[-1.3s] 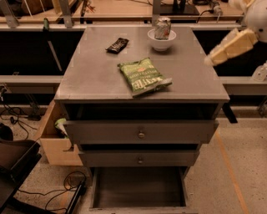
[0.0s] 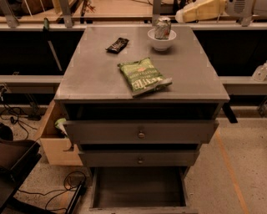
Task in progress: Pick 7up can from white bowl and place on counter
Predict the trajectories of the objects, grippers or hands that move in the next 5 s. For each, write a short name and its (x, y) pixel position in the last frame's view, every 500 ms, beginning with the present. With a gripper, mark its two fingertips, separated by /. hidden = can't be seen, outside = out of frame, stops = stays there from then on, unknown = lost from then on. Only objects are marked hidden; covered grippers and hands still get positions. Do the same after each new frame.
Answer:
7up can: (162, 30) (162, 30) (162, 30) (162, 30) (162, 30) (162, 30) (161, 30) (160, 29) (160, 27) (160, 26) (163, 19)
robot gripper with yellow fingers: (177, 18)/(184, 8) (162, 12)/(171, 5) (155, 9)/(164, 3) (151, 8)/(160, 2) (147, 12)/(159, 6) (144, 19)/(158, 13) (146, 23)/(159, 18) (149, 25)/(161, 20) (149, 23)/(162, 18) (150, 21)/(162, 17) (153, 12)/(165, 9)

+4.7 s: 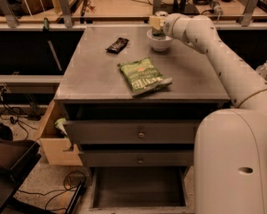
7up can: (160, 25) (164, 16) (161, 14) (141, 22) (119, 31) (106, 39) (98, 43) (86, 48) (76, 51) (82, 55) (83, 57)
robot gripper with yellow fingers: (150, 20)/(163, 16) (154, 8)/(166, 5) (151, 7)/(165, 2) (129, 17)/(146, 5) (107, 28)/(125, 12) (94, 35)/(111, 18) (85, 40)/(101, 22) (72, 44)/(88, 29) (62, 47)/(78, 33) (69, 52)/(83, 38) (69, 54)/(83, 40)

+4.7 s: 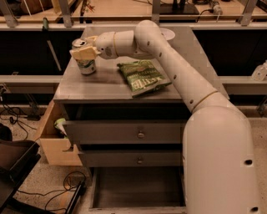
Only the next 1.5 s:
robot gripper with yellow fingers: (71, 53)/(84, 40) (69, 54)/(83, 40) (67, 60)/(82, 38) (66, 65)/(82, 37)

